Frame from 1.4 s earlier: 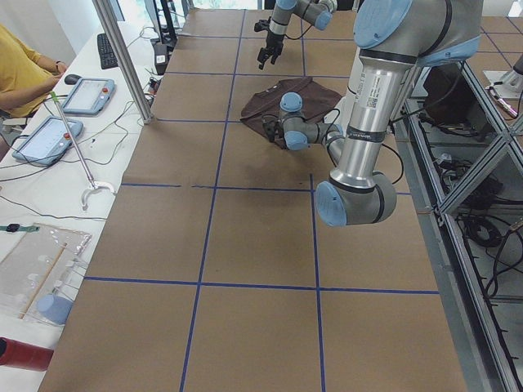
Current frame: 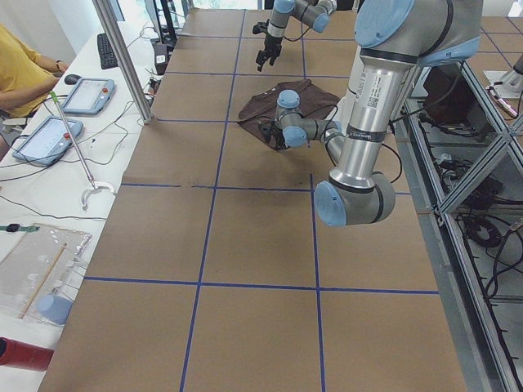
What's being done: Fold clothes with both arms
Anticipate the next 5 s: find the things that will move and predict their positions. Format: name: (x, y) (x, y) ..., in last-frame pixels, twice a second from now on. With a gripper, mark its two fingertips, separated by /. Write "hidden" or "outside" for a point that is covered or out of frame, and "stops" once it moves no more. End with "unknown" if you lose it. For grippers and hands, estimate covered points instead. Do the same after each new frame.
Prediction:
dark brown shirt: (288, 110) (272, 116) (256, 121) (243, 126) stops
robot's left gripper: (278, 148)/(277, 148) (236, 147)/(236, 146) (197, 138)/(197, 138) (197, 136)/(195, 128) (190, 145)/(187, 132) (189, 144)/(187, 130) (190, 144)/(187, 130) (190, 142)/(187, 129) (190, 138)/(188, 125) (191, 133)/(189, 119) (192, 130)/(189, 116)
robot's right gripper: (260, 71)/(270, 65) (258, 72)/(269, 67) (257, 76)/(267, 72) (256, 78)/(266, 75) (263, 93)/(270, 87) (279, 106)/(279, 93) (284, 113)/(282, 99) (286, 116)/(284, 102) (289, 110)/(286, 96) (288, 95)/(283, 82) (279, 94)/(277, 81)

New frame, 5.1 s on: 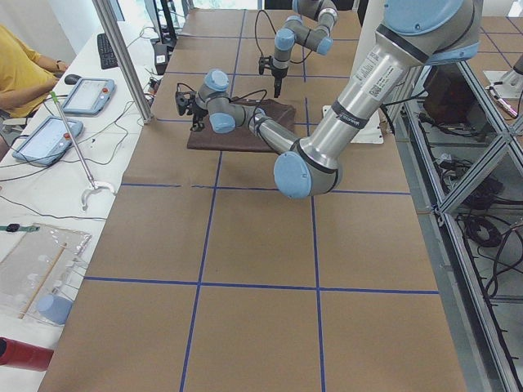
robot's left gripper: (192, 130)/(189, 116) (192, 129)/(189, 114) (193, 128)/(190, 114) (193, 128)/(190, 114) (194, 128)/(190, 114) (194, 127)/(191, 113) (195, 126)/(192, 111) (195, 125)/(192, 111) (217, 124)/(212, 110) (264, 129)/(258, 115) (294, 142)/(286, 131)
robot's right gripper: (276, 97)/(277, 84) (273, 106)/(281, 99) (280, 109)/(288, 104) (283, 111)/(290, 105) (283, 111)/(290, 105) (284, 111)/(291, 106) (288, 109)/(289, 109) (289, 108)/(289, 108) (290, 103)/(290, 103) stops

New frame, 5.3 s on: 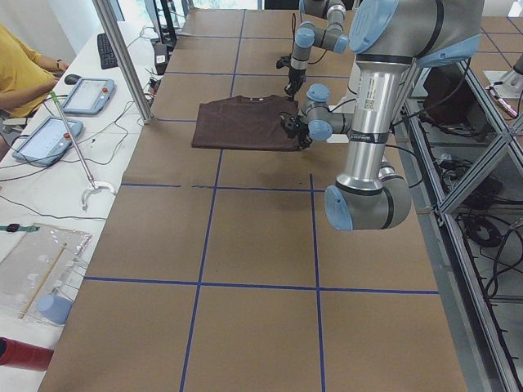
robot's left gripper: (297, 149)/(289, 137) (300, 151)/(292, 140) (300, 152)/(293, 144) (297, 149)/(296, 148) (297, 142)/(297, 141) (301, 121)/(301, 121) (289, 105)/(289, 105) (267, 104)/(267, 104) (246, 111)/(246, 110) (214, 126)/(213, 122) (199, 132)/(195, 113)
robot's right gripper: (290, 100)/(291, 100) (290, 100)/(291, 100) (290, 100)/(291, 100) (290, 100)/(291, 100) (291, 100)/(291, 100) (301, 88)/(301, 88) (287, 71)/(287, 71) (268, 71)/(268, 71) (249, 75)/(249, 75) (218, 90)/(219, 89) (192, 74)/(203, 72)

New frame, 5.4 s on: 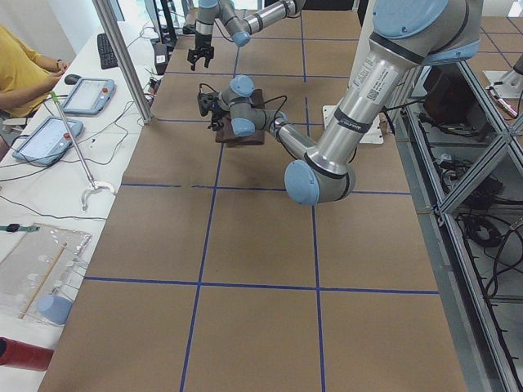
robot's left gripper: (209, 128)/(205, 111) (234, 126)/(234, 125) (250, 134)/(250, 134) (244, 137)/(244, 137) (230, 134)/(230, 134) (188, 132)/(188, 132) (173, 129)/(173, 129) (178, 142)/(178, 142) (167, 180)/(168, 180) (170, 212)/(170, 211) (189, 245)/(194, 238)
robot's right gripper: (193, 70)/(206, 67) (195, 71)/(208, 68) (197, 72)/(209, 69) (198, 72)/(210, 69) (201, 72)/(212, 69) (203, 73)/(215, 70) (204, 73)/(215, 70) (204, 56)/(214, 53) (213, 37)/(218, 30) (234, 20)/(235, 14) (245, 14)/(245, 8)

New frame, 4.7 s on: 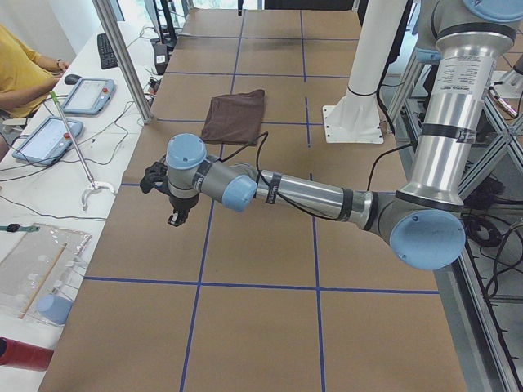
robot's left gripper: (182, 221)/(184, 220) (196, 264)/(206, 249) (220, 271)/(224, 242) (225, 277)/(238, 250) (223, 280)/(238, 255) (223, 283)/(239, 258) (224, 285)/(240, 260) (219, 273)/(236, 249) (212, 251)/(231, 230) (223, 268)/(241, 245) (227, 273)/(243, 249)
robot's right gripper: (241, 15)/(241, 9) (248, 14)/(248, 8) (253, 12)/(252, 4) (255, 11)/(254, 3) stops

